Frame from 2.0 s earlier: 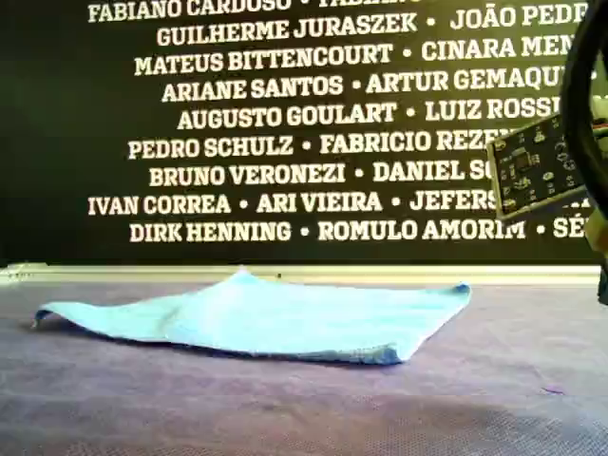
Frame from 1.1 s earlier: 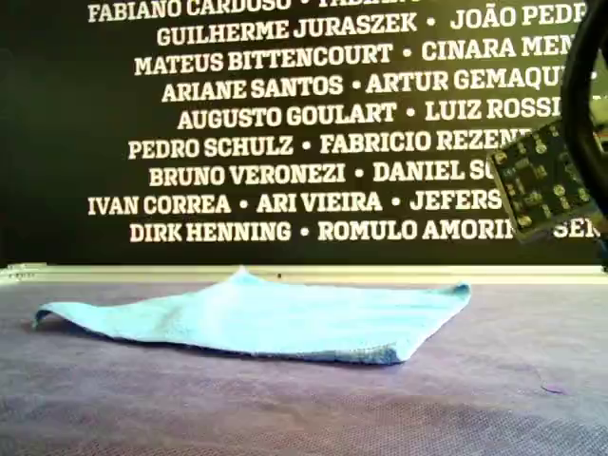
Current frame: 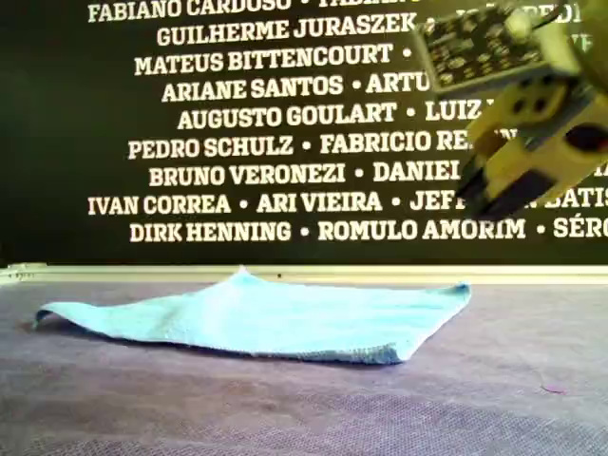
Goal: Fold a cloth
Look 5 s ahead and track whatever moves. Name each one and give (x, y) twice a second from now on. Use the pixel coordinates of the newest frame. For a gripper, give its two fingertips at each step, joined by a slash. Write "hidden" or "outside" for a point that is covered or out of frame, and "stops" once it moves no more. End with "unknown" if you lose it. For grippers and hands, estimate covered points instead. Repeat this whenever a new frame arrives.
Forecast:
light blue cloth: (273, 320) (273, 320) (273, 320) (273, 320) (273, 320) (273, 319) (275, 318) (277, 319) (262, 315) (246, 326) (243, 328)
left gripper: outside (28, 286)/(4, 307) (66, 304)/(40, 326) (69, 305)/(43, 328) (71, 306)/(46, 330) (75, 304)/(49, 328) (79, 306)/(59, 325) (77, 315)/(69, 324) (69, 310)/(64, 318) (23, 334)/(15, 345) (10, 340)/(2, 352)
right gripper: (444, 173)/(457, 215) (409, 301)/(423, 330) (442, 323)/(459, 352) (411, 333)/(427, 360) (383, 340)/(399, 367) (360, 337)/(379, 368) (352, 334)/(368, 362) (358, 349)/(366, 362) (396, 338)/(403, 347) (414, 347)/(421, 356) (418, 341)/(424, 349)

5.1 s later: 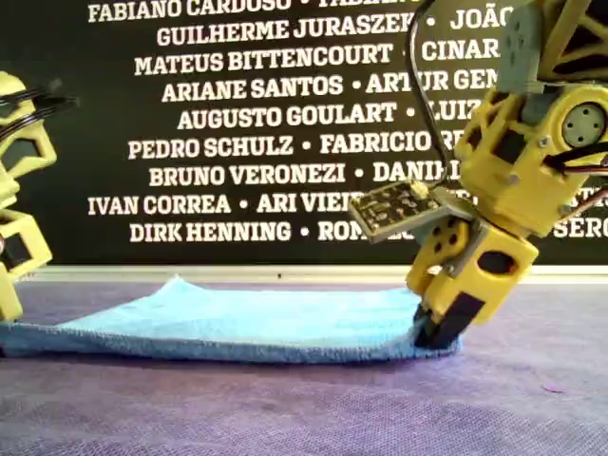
light blue cloth: (243, 328) (252, 306) (262, 305) (270, 287) (277, 285) (282, 289) (276, 298) stops
left gripper: (9, 340)/(2, 352) (80, 287)/(75, 295) (131, 280)/(125, 287) (150, 258)/(145, 263) (157, 260)/(152, 265) (162, 264)/(155, 272) (173, 252)/(153, 274) outside outside outside outside
right gripper: (418, 339)/(425, 347) (418, 288)/(423, 294) (406, 270)/(409, 276) (399, 245)/(402, 250) (400, 234)/(407, 244) (406, 229)/(415, 244) (419, 232)/(431, 250) outside outside outside outside

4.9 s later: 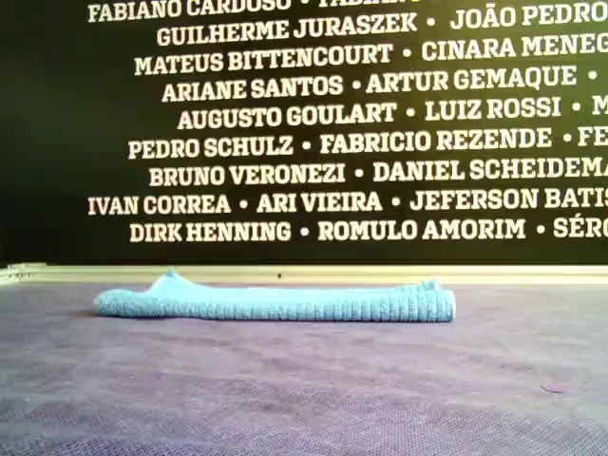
left gripper: outside outside outside outside outside outside (52, 253)/(39, 283) (93, 283)/(79, 312) (111, 292)/(96, 318) (123, 288)/(108, 316) (128, 291)/(117, 311)
right gripper: outside (545, 46)/(552, 80) (540, 94)/(548, 126) (534, 142)/(544, 173) (500, 123)/(508, 157) (485, 182)/(494, 221) (430, 292)/(441, 321) (431, 295)/(440, 322) (428, 297)/(439, 324) (424, 293)/(433, 321) (423, 299)/(430, 320)

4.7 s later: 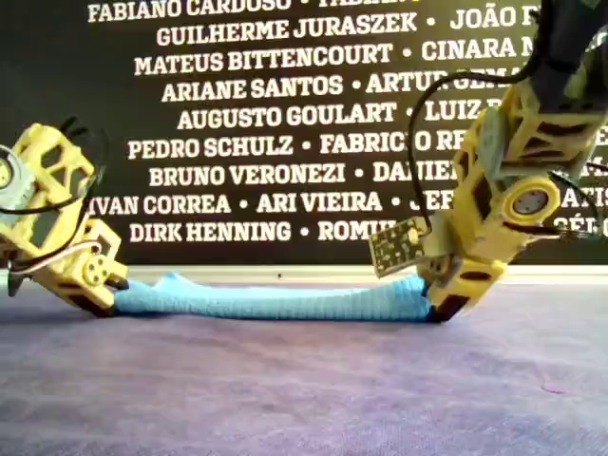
light blue cloth: (275, 301) (277, 302) (275, 303) (269, 307) (262, 310) (256, 314) (248, 321) (243, 326) (246, 328) stops
left gripper: (127, 287)/(113, 314) (129, 294)/(120, 309) (122, 301)/(116, 308) (102, 307)/(95, 316) (82, 313)/(74, 323) (60, 318)/(51, 330) (37, 323)/(27, 337) (21, 315)/(12, 332) outside outside outside
right gripper: (422, 292)/(430, 319) (424, 304)/(430, 320) (427, 310)/(433, 320) (434, 309)/(440, 318) (441, 308)/(447, 317) (447, 312)/(453, 322) (452, 325)/(459, 336) (458, 335)/(464, 348) (471, 284)/(481, 309) (485, 224)/(500, 258) (486, 230)/(500, 272)

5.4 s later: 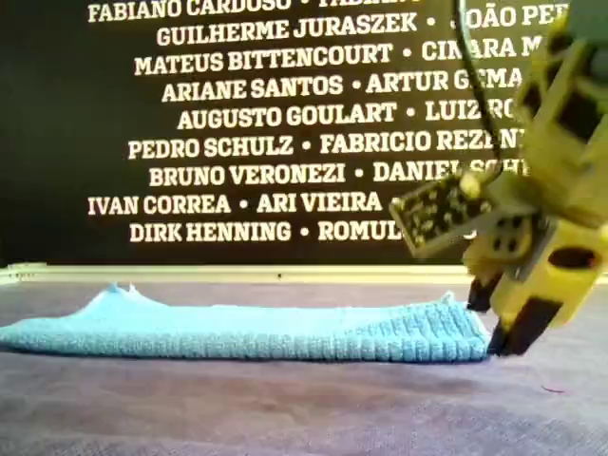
light blue cloth: (247, 331) (244, 328) (244, 329) (230, 319) (190, 311) (140, 309) (125, 319) stops
right gripper: (470, 307)/(492, 353) (448, 314)/(468, 355) (459, 341)/(466, 355) (356, 279)/(363, 288) (209, 235)/(218, 243) (79, 233)/(89, 243) (135, 162)/(155, 192) (405, 114)/(420, 154) outside outside outside

